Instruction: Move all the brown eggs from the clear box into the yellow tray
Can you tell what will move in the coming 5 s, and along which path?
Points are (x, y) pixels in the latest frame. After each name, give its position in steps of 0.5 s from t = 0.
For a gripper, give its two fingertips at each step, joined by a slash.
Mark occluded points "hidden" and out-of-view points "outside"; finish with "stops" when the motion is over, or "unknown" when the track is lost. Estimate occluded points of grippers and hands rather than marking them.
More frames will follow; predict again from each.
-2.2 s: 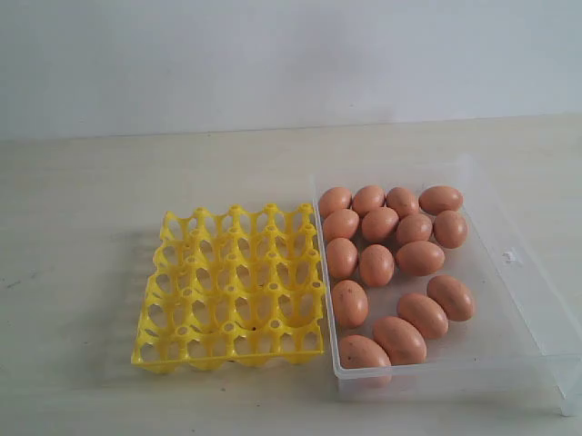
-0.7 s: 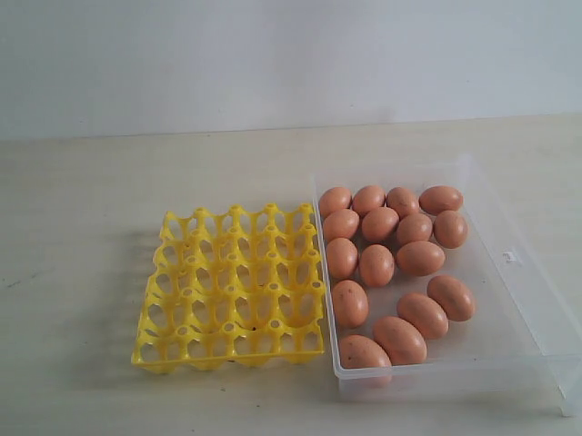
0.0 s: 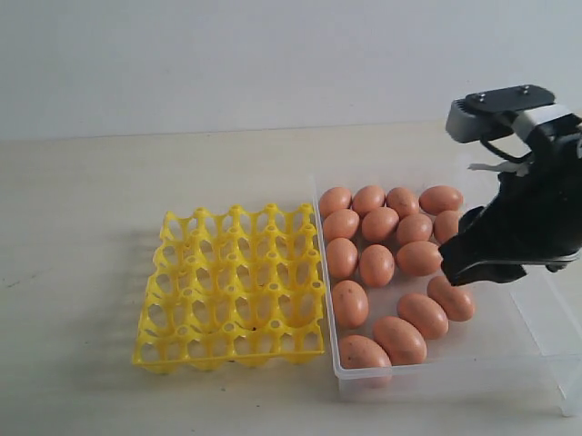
brown egg: (451, 298) (451, 298) (451, 298) (458, 297) hidden hidden (167, 138) (172, 167) (176, 197) (180, 220) (182, 219)
brown egg: (422, 315) (422, 315) (422, 315) (422, 315) (420, 308) (413, 291) (409, 286) stops
robot's right gripper: (448, 270)/(483, 256) (447, 289)/(496, 266) (436, 294)/(481, 273) (435, 309)/(466, 291) (279, 160)/(309, 138) (181, 157)/(211, 130) (141, 162)/(177, 152) (149, 215)/(181, 203) (147, 206)/(179, 195) (144, 212)/(184, 197) (261, 100)/(261, 100)

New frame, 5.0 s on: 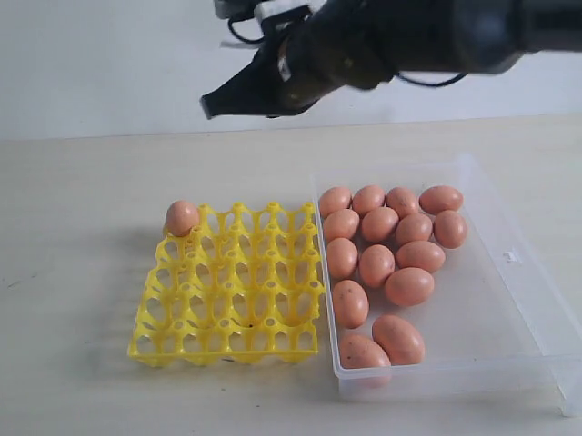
brown egg: (399, 341) (399, 341) (400, 341) (409, 337) hidden (233, 125) (212, 167) (212, 190) (215, 211) stops
robot's right gripper: (261, 100)/(261, 100) (382, 294)/(417, 274) (379, 332)/(422, 305) (380, 342)/(418, 313) (381, 326)/(413, 301) (227, 118)/(266, 107) (184, 175)/(217, 167) (192, 192)/(223, 183) (205, 191)/(243, 179) (392, 183)/(399, 179) (414, 297)/(425, 241)

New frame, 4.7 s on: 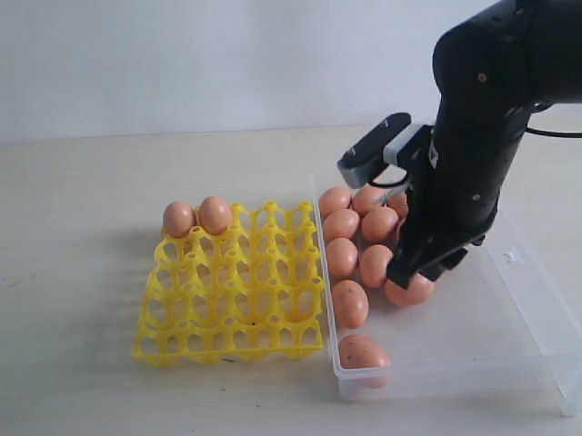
brown egg: (409, 286) (409, 286) (409, 289) (405, 295) (325, 127) (264, 171) (242, 194) (245, 203) (249, 213) stops
robot's right gripper: (422, 267)/(443, 245) (412, 305)/(413, 247) (418, 318)/(413, 264) (409, 321)/(407, 282) (312, 155)/(341, 123) (227, 188)/(259, 175) (234, 201)/(264, 189) (226, 202)/(256, 189) (237, 181)/(276, 165) (439, 185)/(440, 184) (431, 286)/(436, 245)

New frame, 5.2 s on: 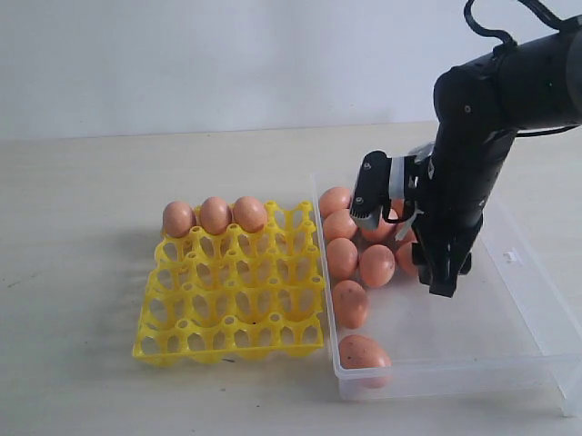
brown egg: (420, 258) hidden hidden (334, 87) (289, 157) (279, 188) hidden (291, 211) stops
robot's right gripper: (428, 281)/(431, 239) (410, 270)/(411, 229) (408, 283)/(412, 249) (306, 100)/(342, 79) (261, 168)/(292, 152) (259, 194)/(288, 179) (254, 200)/(293, 183) (333, 78)/(359, 69) (372, 254)/(417, 253) (355, 244)/(399, 246) (355, 257)/(396, 257)

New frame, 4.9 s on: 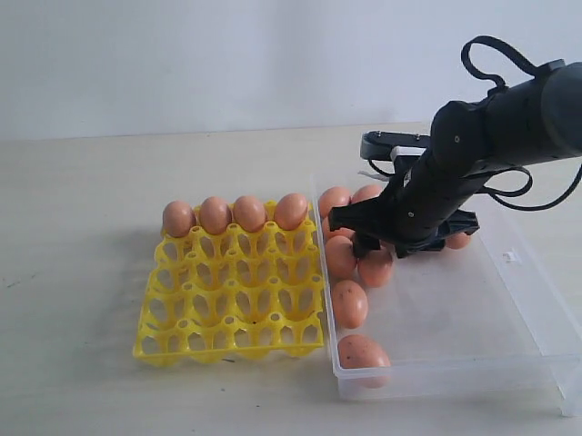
brown egg: (376, 265) (376, 221) (298, 161) (190, 183) (169, 210) (164, 229) (170, 241) stops
robot's right gripper: (353, 251)/(395, 252) (362, 265)/(400, 264) (259, 103)/(299, 90) (157, 199)/(190, 180) (138, 215)/(171, 200) (133, 229)/(169, 211) (277, 124)/(331, 106) (338, 267)/(392, 259) (327, 284)/(377, 277) (330, 302)/(379, 295) (327, 307)/(372, 297)

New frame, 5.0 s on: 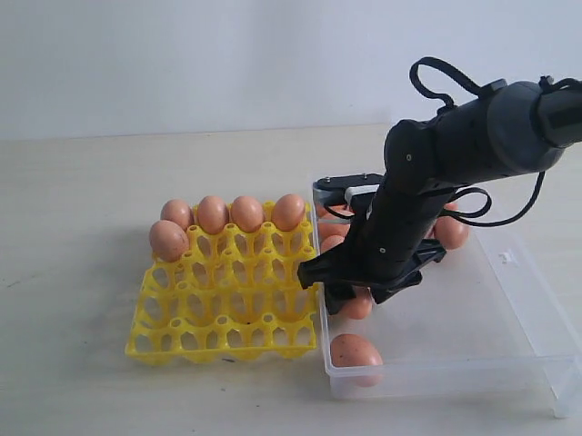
brown egg: (354, 297) hidden (204, 200) (197, 206) hidden (211, 240) stops
brown egg: (356, 360) (356, 360) (356, 360) (356, 360) (356, 360) (356, 360) (356, 360) (356, 360) (358, 362) (353, 308) (336, 163)
robot's right gripper: (327, 307)/(372, 297) (342, 238)/(378, 225) (204, 202)/(238, 183) (172, 213)/(205, 197) (179, 227)/(211, 210) (205, 173)/(240, 159) (379, 240)/(380, 240) (374, 313)/(400, 288) (344, 359)/(368, 324) (337, 385)/(359, 351) (320, 189)/(351, 161)

